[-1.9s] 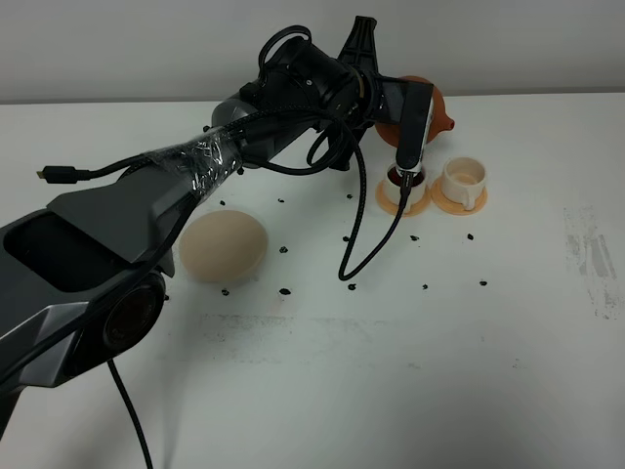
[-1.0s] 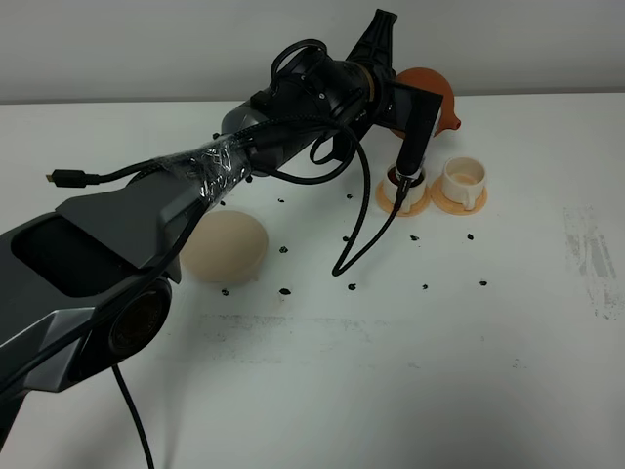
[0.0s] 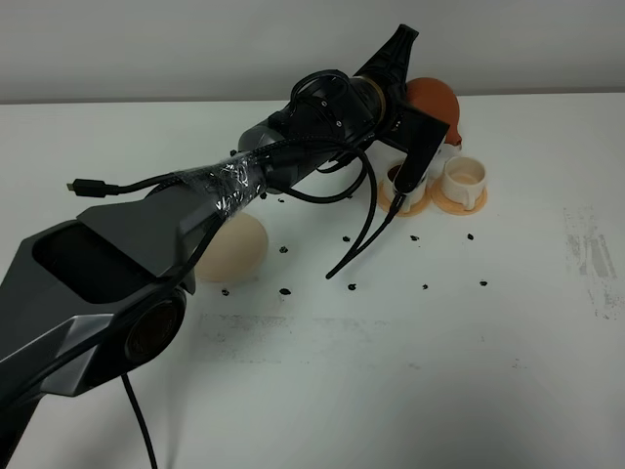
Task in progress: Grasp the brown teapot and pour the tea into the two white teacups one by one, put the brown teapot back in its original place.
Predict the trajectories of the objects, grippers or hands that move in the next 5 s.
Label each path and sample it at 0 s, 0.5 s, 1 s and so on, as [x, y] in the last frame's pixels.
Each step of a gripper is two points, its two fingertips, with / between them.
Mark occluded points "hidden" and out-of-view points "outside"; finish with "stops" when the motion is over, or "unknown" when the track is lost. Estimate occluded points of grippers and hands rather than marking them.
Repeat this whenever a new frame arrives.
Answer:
brown teapot: [427, 110] [431, 109] [435, 112] [440, 119] [451, 112] [455, 110] [457, 109] [458, 108] [460, 106] [461, 103] [437, 100]
black robot gripper: [399, 83]/[393, 93] [407, 79]/[400, 87] [415, 79]/[407, 87] [424, 83]/[415, 90] [436, 74]/[426, 79] [441, 71]/[431, 76] [441, 69]/[431, 74] [442, 67]/[432, 72] [444, 64]/[434, 69] [442, 62]/[432, 67] [408, 74]/[402, 83]

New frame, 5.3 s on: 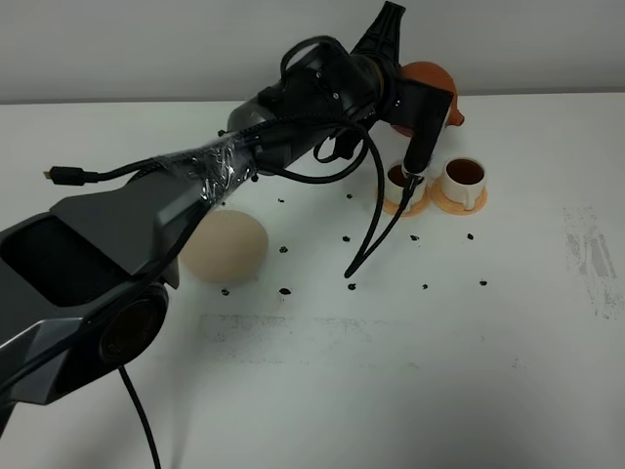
brown teapot: [422, 99] [431, 168] [416, 229] [409, 250] [318, 226] [258, 220] [238, 231] [219, 240] [214, 234] stops
black robot gripper: [386, 82]/[382, 94] [384, 164]/[384, 177] [379, 247]/[387, 257] [376, 274]/[387, 283] [278, 255]/[290, 264] [218, 251]/[229, 260] [200, 260]/[212, 268] [184, 267]/[196, 274] [179, 262]/[191, 269] [173, 256]/[196, 266] outside

